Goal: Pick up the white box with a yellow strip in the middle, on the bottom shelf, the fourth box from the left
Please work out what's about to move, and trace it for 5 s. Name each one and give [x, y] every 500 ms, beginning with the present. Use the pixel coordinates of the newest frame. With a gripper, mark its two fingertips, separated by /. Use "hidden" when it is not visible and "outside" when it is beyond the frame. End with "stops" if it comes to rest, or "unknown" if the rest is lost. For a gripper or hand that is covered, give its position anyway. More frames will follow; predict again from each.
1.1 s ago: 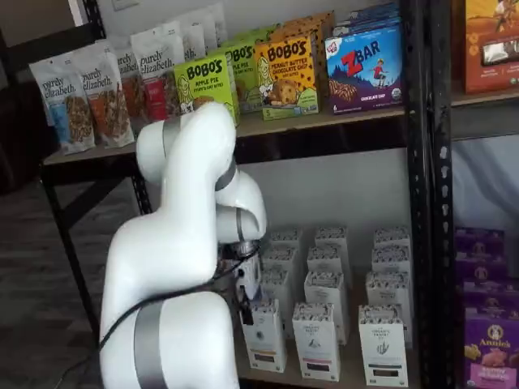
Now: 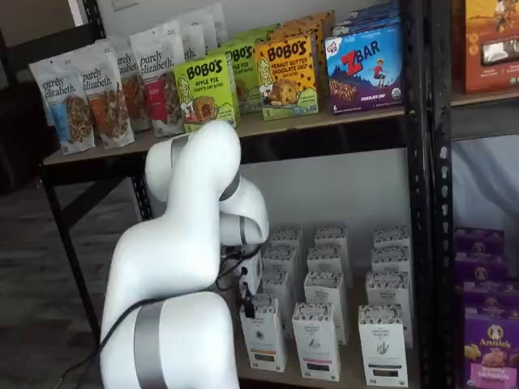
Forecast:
white box with yellow strip: [264, 336] [264, 336] [264, 336] [264, 336] [263, 336] [262, 336] [262, 336] [259, 338] [253, 342] [247, 346] [242, 346]
gripper: [250, 309]/[257, 287] [254, 313]/[261, 292] [256, 320]/[263, 299] [256, 322]/[263, 302] [258, 321]/[263, 305] [258, 321]/[263, 305] [258, 319]/[262, 307] [254, 319]/[258, 307] [247, 324]/[252, 311] [240, 328]/[245, 315] [232, 329]/[238, 315]

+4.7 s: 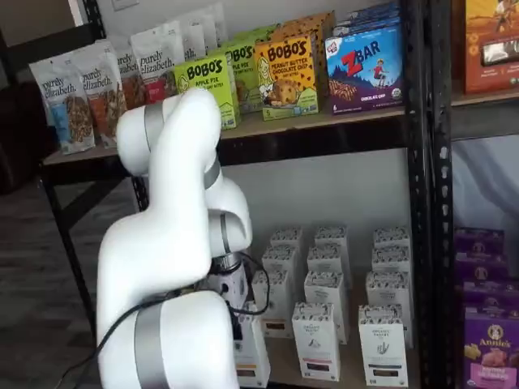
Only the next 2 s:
white box with yellow strip: [244, 348] [240, 345] [237, 341] [239, 332] [242, 323]
gripper: [237, 329]/[243, 315] [229, 327]/[235, 313] [226, 320]/[232, 306] [226, 310]/[232, 296] [231, 301]/[238, 286]

